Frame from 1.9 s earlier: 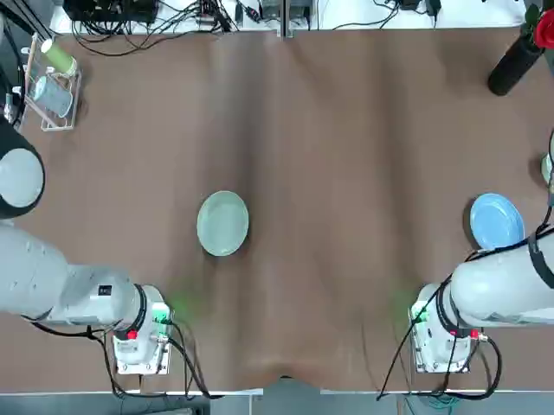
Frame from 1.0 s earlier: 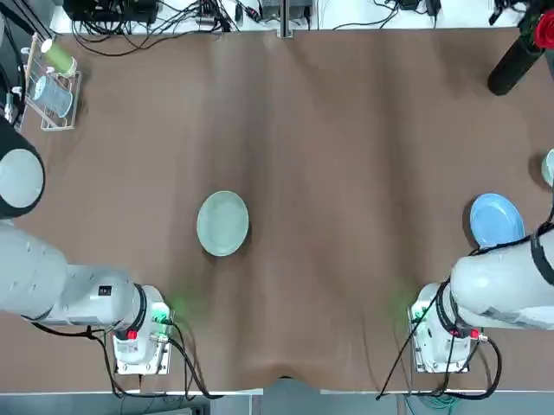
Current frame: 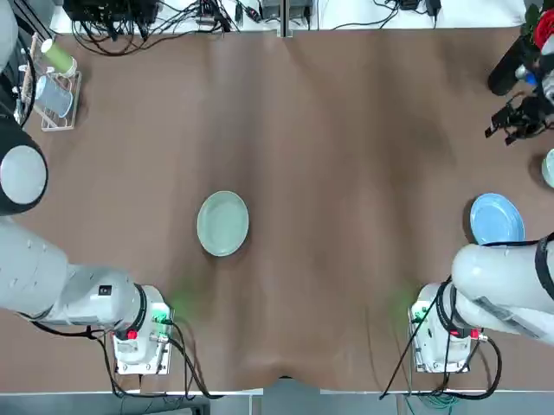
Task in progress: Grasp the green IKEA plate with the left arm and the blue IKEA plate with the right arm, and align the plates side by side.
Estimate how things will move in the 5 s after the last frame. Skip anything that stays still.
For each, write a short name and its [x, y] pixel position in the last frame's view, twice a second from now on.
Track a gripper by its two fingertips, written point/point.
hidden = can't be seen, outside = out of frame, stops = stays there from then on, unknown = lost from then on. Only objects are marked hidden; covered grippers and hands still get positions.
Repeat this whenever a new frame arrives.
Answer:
pale green plate: [222, 223] [222, 223] [222, 223] [222, 223] [224, 222] [228, 220] [231, 218] [238, 212] [246, 201] [256, 176] [267, 159]
blue plate: [497, 223] [497, 223] [497, 223] [499, 219] [496, 213] [488, 206] [481, 200] [470, 194] [456, 188] [440, 176] [423, 169]
left gripper: [114, 40]/[132, 36] [141, 84]/[165, 87] [168, 127]/[195, 132] [192, 171]/[218, 174] [207, 191]/[232, 193] [216, 194]/[240, 197] [224, 198]/[248, 200] [230, 194]/[254, 195] [235, 181]/[259, 182] [246, 160]/[269, 158] [257, 144]/[280, 141]
right gripper: [486, 135]/[506, 143] [483, 173]/[499, 182] [480, 191]/[493, 202] [476, 190]/[487, 202] [469, 186]/[478, 199] [461, 181]/[469, 194] [452, 176]/[459, 189] [442, 169]/[448, 183] [431, 160]/[436, 176] [415, 151]/[419, 168] [398, 144]/[403, 160]

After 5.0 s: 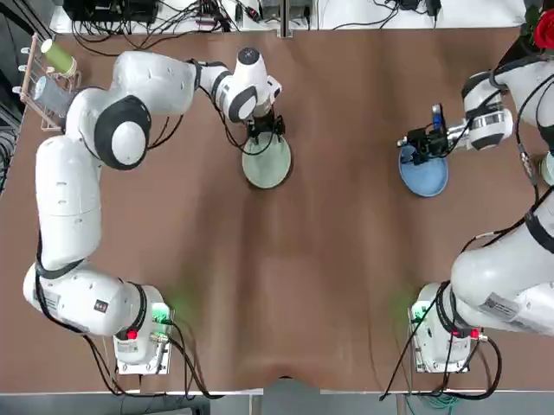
pale green plate: [267, 159] [269, 154] [270, 151] [270, 151] [272, 149] [275, 147] [280, 145] [285, 143] [288, 141] stops
blue plate: [423, 169] [415, 165] [409, 162] [408, 161] [403, 160] [391, 160] [376, 158] [368, 154] [359, 150] stops
left gripper: [257, 144]/[280, 141] [265, 137]/[287, 135] [270, 134]/[291, 131] [275, 133]/[297, 129] [283, 131]/[304, 126] [291, 136]/[312, 131] [299, 138]/[321, 131] [305, 137]/[326, 131] [309, 136]/[330, 128] stops
right gripper: [398, 144]/[403, 160] [389, 139]/[393, 156] [383, 134]/[387, 151] [382, 134]/[386, 151] [377, 134]/[381, 150] [367, 131]/[371, 148] [351, 130]/[354, 147] [344, 124]/[346, 144] [337, 120]/[338, 140] stops

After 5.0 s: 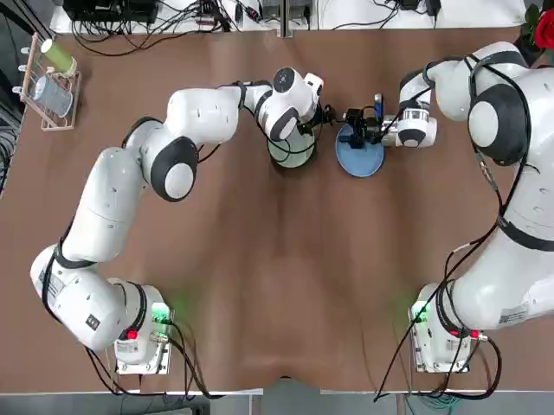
blue plate: [359, 150] [359, 150] [359, 150] [354, 148] [348, 146] [345, 145] [343, 144] [341, 144] stops
left gripper: [312, 134]/[332, 125] [313, 131]/[332, 121] [297, 104]/[319, 96] [266, 80]/[291, 75] [231, 55]/[258, 52] [187, 35]/[215, 32] [151, 35]/[176, 29] [114, 35]/[137, 26] [100, 34]/[125, 30] [94, 35]/[120, 33] [94, 35]/[120, 34]
right gripper: [336, 119]/[338, 139] [336, 119]/[338, 138] [337, 118]/[338, 138] [331, 117]/[334, 138] [324, 115]/[327, 136] [321, 115]/[323, 136] [319, 114]/[321, 135] [317, 113]/[319, 135] stops

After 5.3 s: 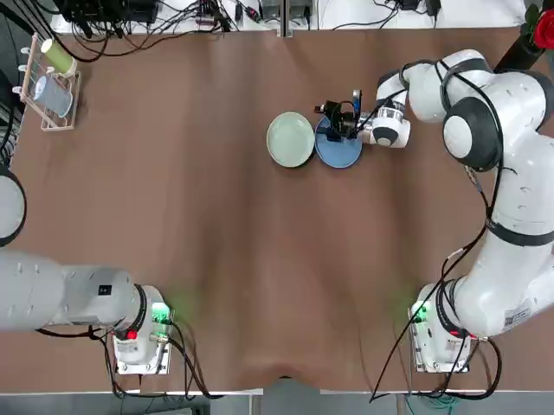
right gripper: [315, 109]/[318, 131] [315, 107]/[318, 129] [315, 106]/[317, 128] [314, 105]/[317, 127] [315, 103]/[318, 124] [320, 97]/[323, 117] [336, 85]/[343, 99] [383, 68]/[397, 73] [441, 47]/[464, 46] [476, 11]/[506, 10] outside

